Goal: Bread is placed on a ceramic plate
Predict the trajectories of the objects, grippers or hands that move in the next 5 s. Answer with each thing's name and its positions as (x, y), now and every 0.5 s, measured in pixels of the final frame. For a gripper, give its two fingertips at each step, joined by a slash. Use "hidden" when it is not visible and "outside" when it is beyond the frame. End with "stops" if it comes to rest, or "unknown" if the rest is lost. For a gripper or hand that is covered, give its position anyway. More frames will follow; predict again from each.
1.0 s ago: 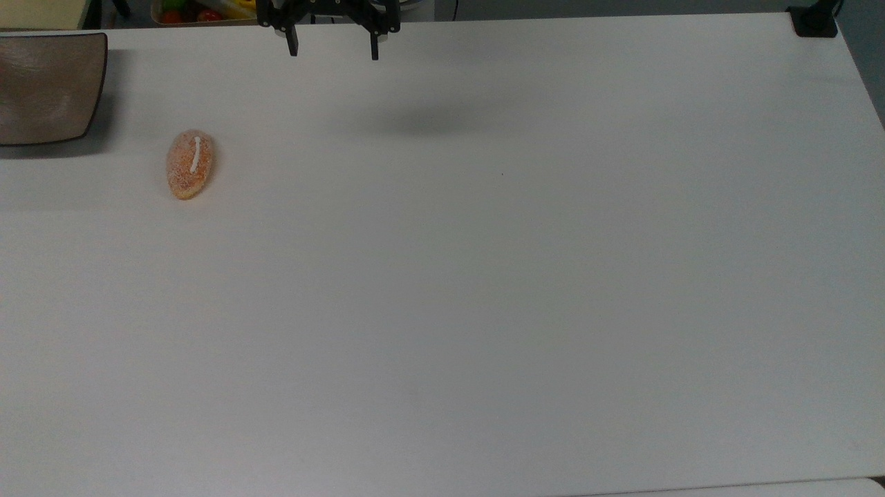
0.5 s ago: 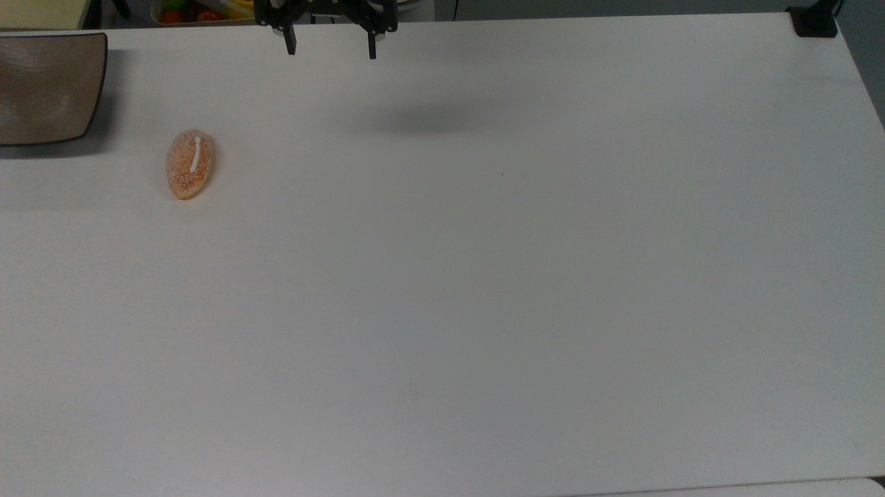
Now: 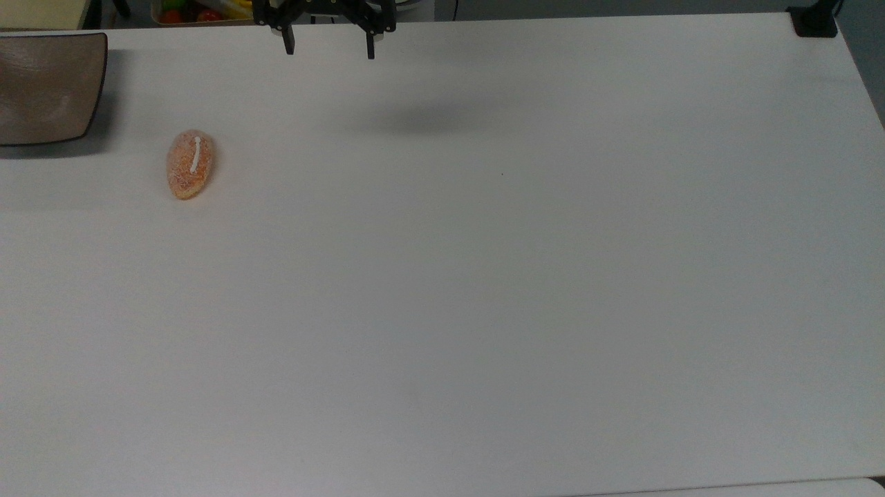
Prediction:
sesame bread roll: (191, 164) (191, 164) (191, 164) (191, 164) (191, 164) (190, 164) (185, 165) (144, 143) (72, 86) (49, 73) (39, 86)
black robot gripper: (290, 54)/(371, 58) (203, 66)/(282, 82) (136, 85)/(212, 99) (135, 114)/(206, 124) (145, 144)/(212, 153) (156, 155)/(217, 163) (167, 155)/(197, 161) (133, 130)/(157, 137) (59, 72)/(85, 82) (30, 58)/(67, 70) (24, 65)/(81, 76)

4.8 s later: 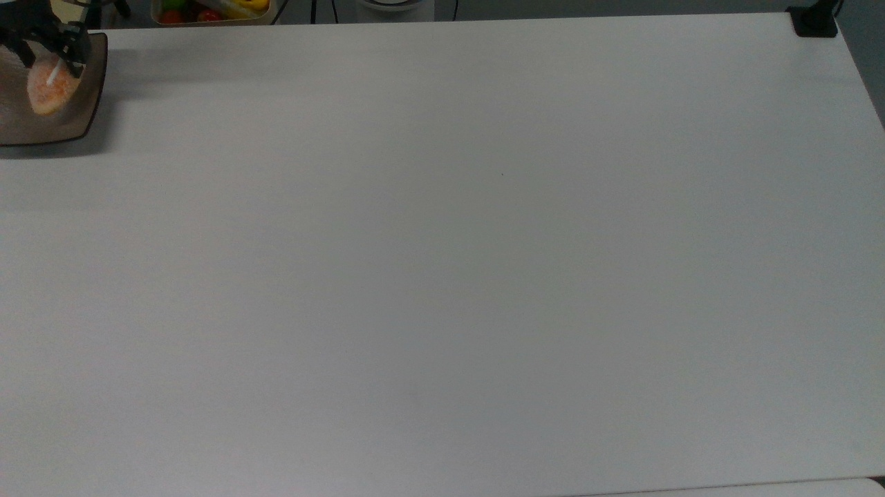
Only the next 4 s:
sesame bread roll: (55, 83) (19, 89) stops
black robot gripper: (29, 66)/(77, 76) (18, 64)/(85, 76) (25, 40)/(93, 50) (68, 27)/(136, 36) (173, 30)/(244, 39) (265, 33)/(345, 45) (300, 51)/(380, 62) (309, 55)/(388, 64) (313, 59)/(391, 65)

